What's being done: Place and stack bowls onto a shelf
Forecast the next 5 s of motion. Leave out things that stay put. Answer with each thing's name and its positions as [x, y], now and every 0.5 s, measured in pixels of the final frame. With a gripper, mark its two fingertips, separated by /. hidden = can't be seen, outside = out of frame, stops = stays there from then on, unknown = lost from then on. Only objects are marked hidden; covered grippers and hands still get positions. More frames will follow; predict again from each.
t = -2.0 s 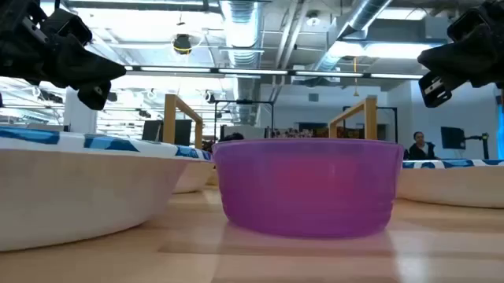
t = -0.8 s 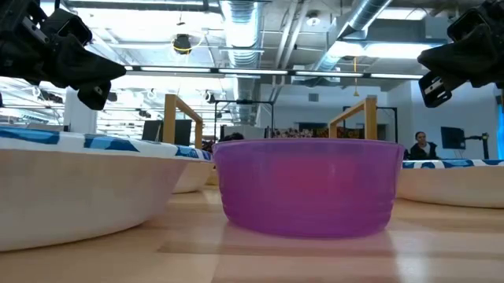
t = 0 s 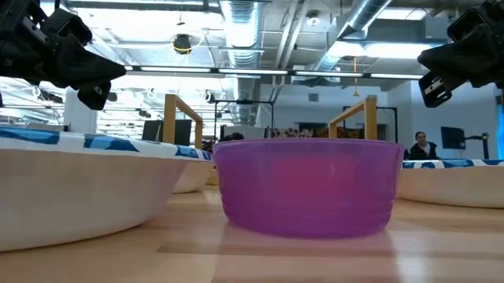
robot's right gripper: [422, 62]/[418, 65] [422, 62]/[418, 65] [420, 41]/[417, 45] outside [406, 43]/[413, 62] [502, 94]/outside outside outside [502, 154]/outside outside outside

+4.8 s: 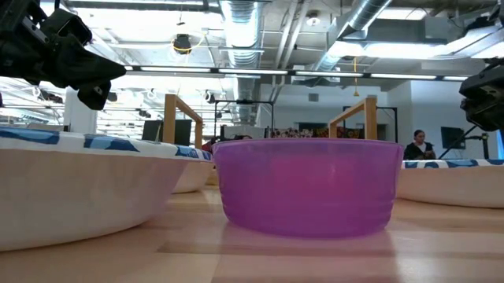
blue-patterned paper bowl: [475, 182] [472, 177] [418, 75] [316, 8] [275, 70] [264, 115] [241, 122] hidden hidden hidden hidden
robot's right gripper: outside outside [490, 71]/[492, 74] outside [309, 73]/[310, 74] [282, 107]/[283, 107] [267, 104]/[268, 105] [254, 150]/[255, 150] [251, 152]/[254, 154] [254, 140]/[267, 149] [267, 92]/[279, 104]

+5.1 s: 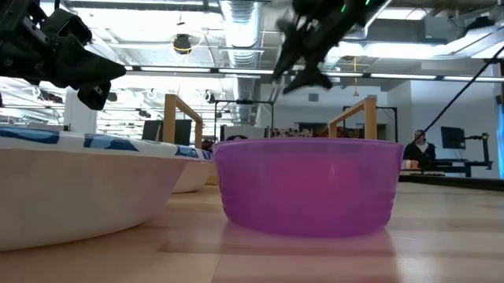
red plastic bowl: hidden hidden hidden hidden hidden [345, 65] [368, 125] [357, 147] [331, 142] hidden hidden
wooden shelf: [270, 141] [270, 141] [270, 141] [270, 141] [270, 141] [270, 141] [270, 141] [257, 141] [244, 141] [217, 140] [210, 140]
robot's right gripper: [274, 75]/[285, 89] [346, 77]/[360, 99] [346, 156]/[373, 167] [351, 166]/[360, 170] [336, 84]/[337, 84] [377, 64]/[378, 64] [409, 121]/[409, 121] [374, 149]/[375, 149] [352, 141]/[353, 142] [331, 153]/[332, 153] [339, 150]/[339, 150]

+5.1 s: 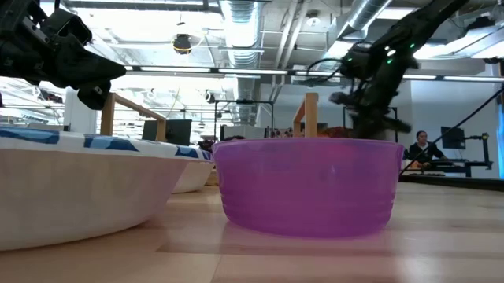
red plastic bowl: hidden [309, 53] [243, 57] [236, 114] [249, 118] [261, 121] [299, 126] [329, 131] [321, 134] [313, 138] [309, 140]
wooden shelf: [209, 140] [209, 140] [209, 140] [209, 140] [209, 140] [209, 140] [245, 139] [282, 138] [287, 139] [291, 139] [294, 140]
robot's right gripper: [353, 145]/[353, 145] [325, 58]/[325, 58] [263, 62]/[263, 62] [257, 111]/[258, 111] [254, 123]/[254, 123] [264, 106]/[264, 106] [314, 112]/[315, 112] [354, 109]/[354, 109] [341, 82]/[341, 82] [351, 128]/[351, 128] [337, 151]/[337, 152]

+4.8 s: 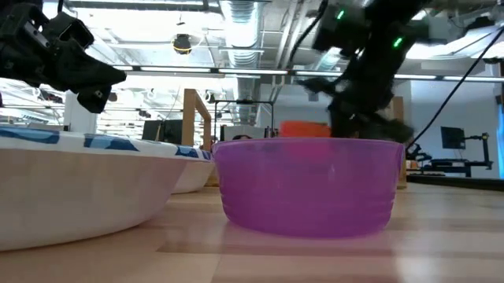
robot's left gripper: [123, 77]/[123, 77] [123, 90]/[123, 90] [123, 95]/[123, 95] stops
robot's right gripper: [336, 145]/[336, 145] [331, 157]/[331, 158] [331, 159]/[334, 161] [327, 153]/[337, 161] [320, 133]/[335, 143] [290, 76]/[303, 92] [305, 17]/[308, 43] outside/[332, 18] outside/[405, 18] outside outside

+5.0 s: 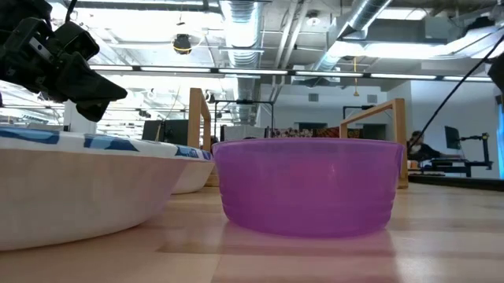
yellow plastic bowl: hidden hidden hidden hidden [302, 56] [298, 99] [301, 126] [313, 132] [315, 139] [313, 141] [310, 141]
robot's right gripper: outside outside outside outside [328, 76]/[328, 77] [308, 113]/[308, 113] [309, 130]/[309, 130] [333, 136]/[333, 136] [334, 139]/[336, 140] [331, 139]/[333, 140] [327, 138]/[332, 140]

